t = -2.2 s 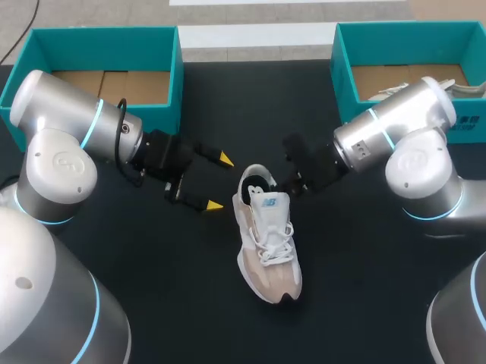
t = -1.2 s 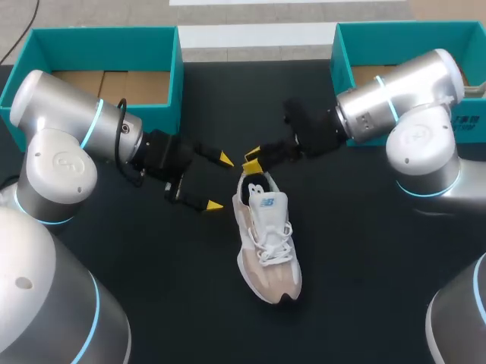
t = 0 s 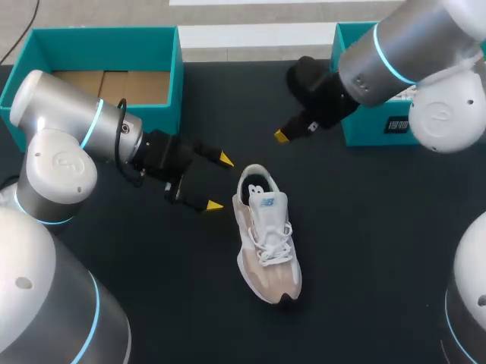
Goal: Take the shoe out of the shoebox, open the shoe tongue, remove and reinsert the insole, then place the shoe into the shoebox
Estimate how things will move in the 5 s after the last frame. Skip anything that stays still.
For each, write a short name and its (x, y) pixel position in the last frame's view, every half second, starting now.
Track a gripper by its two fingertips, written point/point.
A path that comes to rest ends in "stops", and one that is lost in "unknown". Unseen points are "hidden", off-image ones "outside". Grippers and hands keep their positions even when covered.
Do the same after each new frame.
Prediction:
robot's left gripper: (230, 172)/(221, 209) (230, 172)/(221, 209) (213, 164)/(205, 200) (183, 153)/(176, 190) (156, 139)/(152, 175) (152, 141)/(149, 178) stops
robot's right gripper: (279, 141)/(279, 141) (274, 139)/(274, 139) (275, 161)/(275, 161) (274, 169)/(274, 169) (270, 185)/(270, 185) (262, 200)/(262, 200) (263, 210)/(263, 210) (255, 193)/(255, 193) (254, 203)/(254, 203) (256, 210)/(256, 210) (261, 209)/(261, 209)

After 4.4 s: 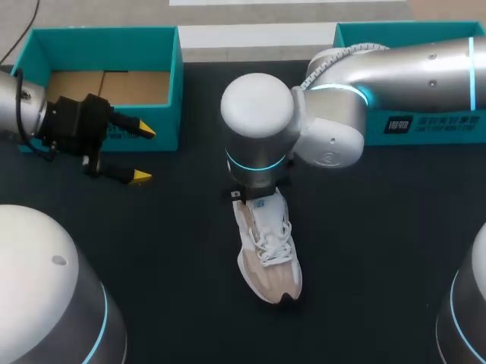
robot's right gripper: (255, 209)/(255, 209) (260, 212)/(260, 212) (269, 199)/(269, 199) (260, 200)/(260, 200) (262, 208)/(262, 208) (268, 214)/(268, 214) (257, 210)/(262, 209) (244, 218)/(278, 208) (240, 217)/(279, 205) (251, 210)/(288, 200) (265, 214)/(276, 211)

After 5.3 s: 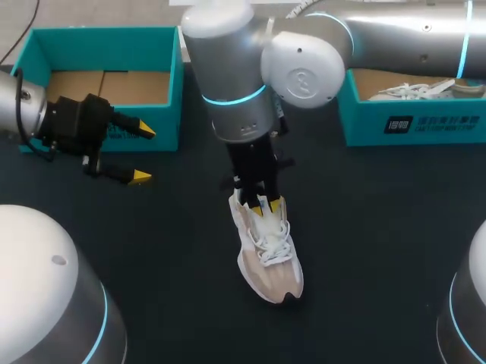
white and beige sneaker: (266, 236) (266, 236) (266, 236) (266, 236) (266, 236) (266, 236) (265, 235) (262, 230) (259, 225) (271, 170) (280, 139)
robot's right gripper: (262, 217)/(270, 214) (252, 208)/(262, 204) (243, 217)/(269, 190) (245, 203)/(255, 165) (248, 189)/(247, 153) (256, 190)/(252, 160) (257, 191)/(254, 172) (254, 185)/(253, 179) (250, 167)/(250, 161) (259, 108)/(259, 102) (264, 91)/(264, 85)

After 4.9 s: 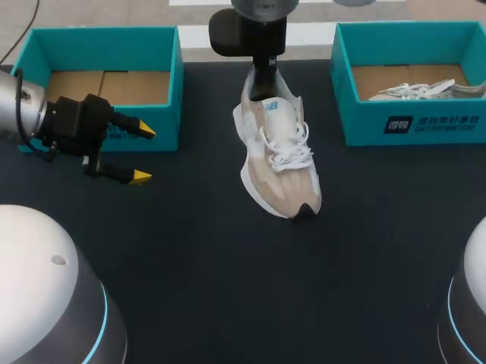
white and beige sneaker: (277, 145) (290, 114) (325, 50) (329, 42) (373, 38) (419, 32) (450, 27) (457, 31) (465, 35) (463, 25) (453, 14)
robot's right gripper: (264, 91)/(264, 85) (275, 65)/(275, 59) (305, 13)/(304, 8) (305, 8)/(305, 3) outside outside outside outside (479, 1)/outside outside outside

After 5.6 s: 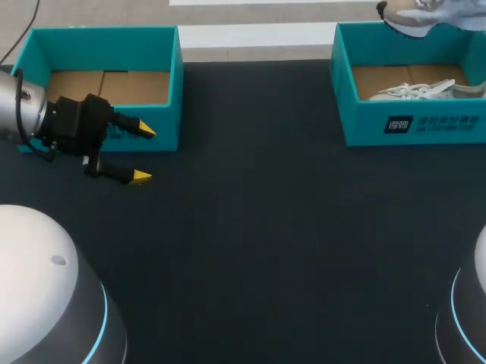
white and beige sneaker: (440, 7) (438, 11) (436, 16) (427, 29) (420, 39) (415, 47) (413, 57) (412, 63) stops
robot's right gripper: outside outside outside outside (477, 35)/(484, 34) (470, 50)/(476, 50) (468, 58)/(473, 57) (464, 65)/(470, 64) (458, 69)/(471, 68) (450, 63)/(477, 61) (451, 51)/outside

